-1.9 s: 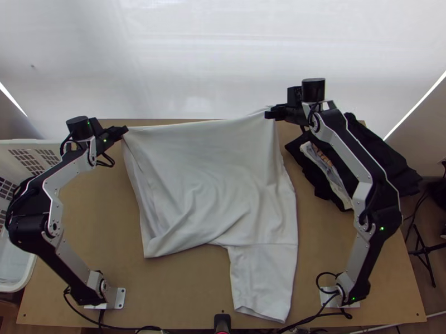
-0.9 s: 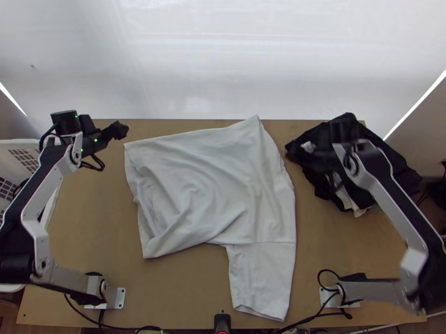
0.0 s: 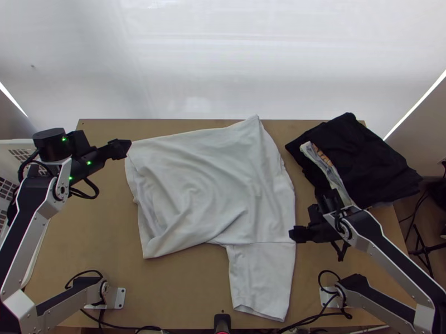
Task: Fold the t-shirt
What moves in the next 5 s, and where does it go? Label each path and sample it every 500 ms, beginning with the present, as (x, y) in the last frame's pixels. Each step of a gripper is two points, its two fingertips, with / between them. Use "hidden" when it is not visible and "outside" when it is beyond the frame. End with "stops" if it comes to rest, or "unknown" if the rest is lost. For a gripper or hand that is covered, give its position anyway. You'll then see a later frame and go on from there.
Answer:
white t-shirt: (220, 200) (220, 200) (220, 200) (220, 200) (220, 200) (220, 200) (220, 200) (221, 196) (223, 175) (220, 143) (213, 108)
robot's left gripper: (113, 150)/(133, 143) (113, 149)/(133, 142) (119, 158)/(139, 152) (126, 180)/(148, 181) (125, 233)/(143, 247) (137, 250)/(148, 269) (147, 245)/(157, 262) (146, 247)/(146, 247) (147, 197)/(147, 197) (134, 150)/(134, 150) (81, 79)/(81, 79)
robot's right gripper: (290, 238)/(302, 237) (291, 242)/(301, 241) (291, 243)/(297, 243) (292, 245)/(293, 245) (291, 244)/(292, 244) (291, 243)/(291, 243) (291, 242)/(292, 242) (293, 237)/(293, 237) (306, 168)/(307, 168) (331, 107)/(331, 107) (345, 53)/(345, 54)

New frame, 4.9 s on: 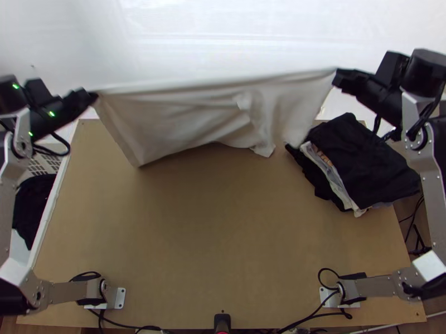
white t-shirt: (213, 113) (217, 90) (221, 114) (222, 176) (219, 191) (216, 206) (210, 198) (208, 203) (208, 208) (206, 202) (202, 186)
robot's left gripper: (95, 94)/(95, 94) (12, 26)/(12, 26) outside outside (96, 182)/(96, 182) (109, 157)/(109, 157) (110, 139)/(110, 139) (117, 149)/(117, 149) (122, 165)/(122, 165) (117, 156)/(117, 156) (103, 122)/(103, 122)
robot's right gripper: (340, 66)/(340, 67) (397, 8)/(398, 8) outside outside (335, 154)/(335, 154) (293, 129)/(294, 129) (284, 117)/(285, 117) (286, 138)/(286, 139) (286, 158)/(287, 158) (284, 147)/(284, 147) (286, 106)/(287, 106)

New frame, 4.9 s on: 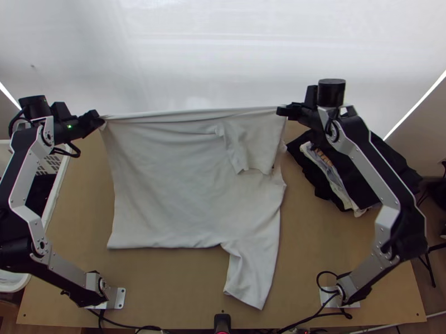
robot's left gripper: (103, 123)/(103, 123) (112, 125)/(112, 125) (124, 133)/(124, 133) (126, 137)/(126, 137) (121, 148)/(121, 148) (119, 160)/(130, 156) (115, 167)/(132, 161) (118, 167)/(135, 162) (119, 164)/(136, 158) stops
robot's right gripper: (288, 106)/(289, 106) (278, 108)/(279, 108) (271, 121)/(271, 121) (267, 130)/(267, 130) (274, 142)/(274, 142) (270, 149)/(279, 149) (268, 191)/(289, 192) (272, 246)/(288, 244) (267, 259)/(281, 255) (258, 259)/(270, 255) (258, 251)/(259, 251)

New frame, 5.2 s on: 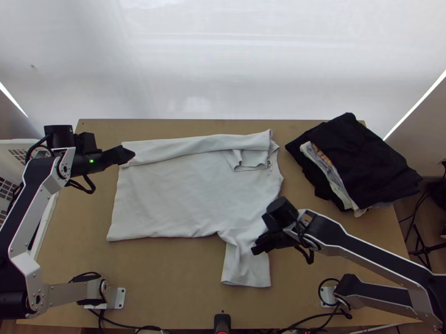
white t-shirt: (203, 193) (203, 193) (203, 192) (203, 191) (203, 187) (203, 181) (202, 174) (202, 168) (201, 165) stops
robot's left gripper: (118, 161)/(135, 155) (113, 203)/(133, 207) (104, 230)/(122, 240) (107, 238)/(119, 246) (119, 233)/(119, 233) (127, 208)/(127, 208) (129, 180)/(129, 180) (120, 164)/(120, 164) (118, 158)/(118, 158) (121, 154)/(121, 154) (121, 152)/(121, 152)
robot's right gripper: (255, 243)/(255, 243) (253, 227)/(253, 227) (253, 225)/(254, 225) (254, 225)/(254, 225) (260, 219)/(260, 219) (268, 202)/(268, 202) (266, 173)/(267, 173) (264, 162)/(264, 162) (264, 150)/(264, 150) (263, 139)/(263, 139) (260, 136)/(260, 136)

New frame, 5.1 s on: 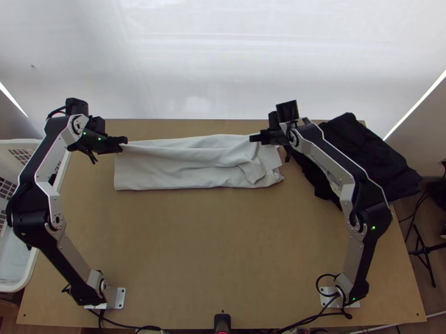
white t-shirt: (199, 162) (199, 162) (199, 162) (199, 162) (199, 162) (199, 162) (201, 162) (184, 171) (149, 180) (167, 176) (184, 173)
robot's left gripper: (121, 152)/(121, 152) (119, 152)/(131, 150) (118, 150)/(136, 145) (103, 156)/(122, 151) (107, 163)/(123, 157) (119, 170)/(134, 165) (138, 172)/(141, 171) (109, 179)/(110, 179) (75, 189)/(76, 189) (132, 154)/(133, 154) (198, 155)/(200, 155)
robot's right gripper: (259, 136)/(260, 136) (254, 135)/(263, 134) (244, 131)/(264, 131) (206, 144)/(225, 143) (197, 153)/(216, 151) (198, 153)/(217, 152) (200, 151)/(219, 150) (221, 139)/(240, 140) (235, 138)/(254, 141) (246, 140)/(266, 143) (266, 141)/(286, 146)

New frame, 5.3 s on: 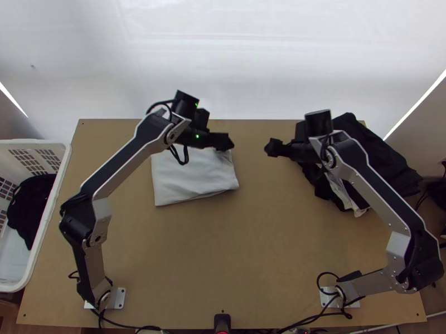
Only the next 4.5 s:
white t-shirt: (194, 170) (194, 170) (194, 170) (194, 170) (194, 170) (193, 170) (227, 146) (291, 114) (337, 104) (358, 111)
robot's left gripper: (215, 146)/(233, 148) (172, 115)/(192, 111) (145, 120)/(165, 115) (141, 124)/(160, 119) (140, 126)/(159, 120) (140, 122)/(159, 116) (139, 119)/(158, 113) (143, 123)/(161, 117) (148, 126)/(167, 120) (148, 125)/(167, 119)
robot's right gripper: (263, 148)/(285, 152) (227, 149)/(250, 150) (221, 151)/(242, 153) (222, 157)/(241, 161) (219, 159)/(236, 163) (200, 165)/(215, 168) (228, 135)/(231, 135) (288, 97)/(291, 99) (340, 84)/(343, 87) (365, 90)/(369, 93)

